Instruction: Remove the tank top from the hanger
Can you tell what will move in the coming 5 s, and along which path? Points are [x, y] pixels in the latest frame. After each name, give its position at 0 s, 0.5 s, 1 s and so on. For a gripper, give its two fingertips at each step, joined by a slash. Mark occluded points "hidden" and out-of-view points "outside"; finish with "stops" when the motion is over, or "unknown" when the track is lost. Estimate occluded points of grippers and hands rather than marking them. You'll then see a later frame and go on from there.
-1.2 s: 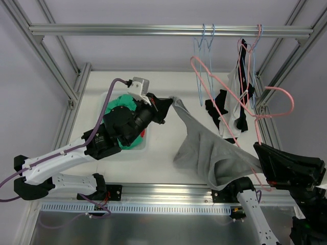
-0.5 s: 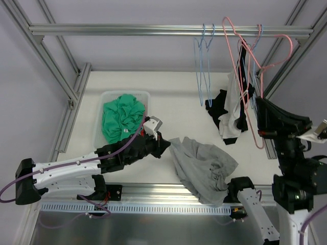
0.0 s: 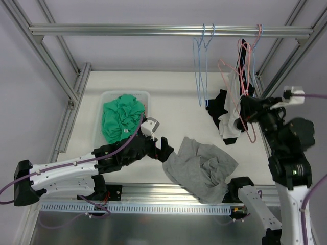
gray tank top: [201, 168] [201, 168] [201, 168] [201, 168] [201, 168] [200, 168] [182, 137] [151, 110] [127, 117] [127, 130] [127, 130]
pink wire hanger: [239, 98] [234, 76] [229, 63] [220, 67] [214, 66] stops
robot's left gripper: [158, 139]/[173, 148] [161, 146]/[174, 159] [162, 149]/[175, 162] [167, 147]/[180, 160] [198, 156]/[210, 172] [200, 165]/[211, 179] [187, 152]/[187, 152] [141, 89]/[142, 89] [123, 108]/[124, 108] [120, 134]/[121, 134] [111, 123]/[126, 118]
robot's right gripper: [244, 95]/[244, 95] [233, 72]/[233, 72] [232, 61]/[233, 61] [218, 71]/[224, 71] [242, 89]/[264, 91] [246, 121]/[269, 118] [242, 128]/[264, 123] [242, 128]/[264, 124] [238, 129]/[260, 125] [234, 132]/[254, 127] [232, 134]/[252, 127]

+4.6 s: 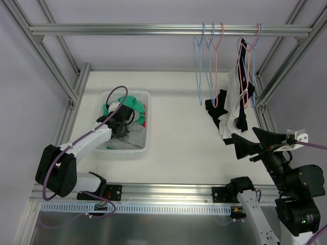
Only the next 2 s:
robot's left gripper: [120, 133]/[121, 133] [110, 118]/[125, 114] [77, 123]/[98, 116] [76, 140]/[98, 135] [77, 140]/[99, 136]
robot's right gripper: [234, 133]/[254, 127] [231, 133]/[251, 127] [236, 143]/[258, 143] [249, 154]/[273, 155] [247, 149]/[271, 150]

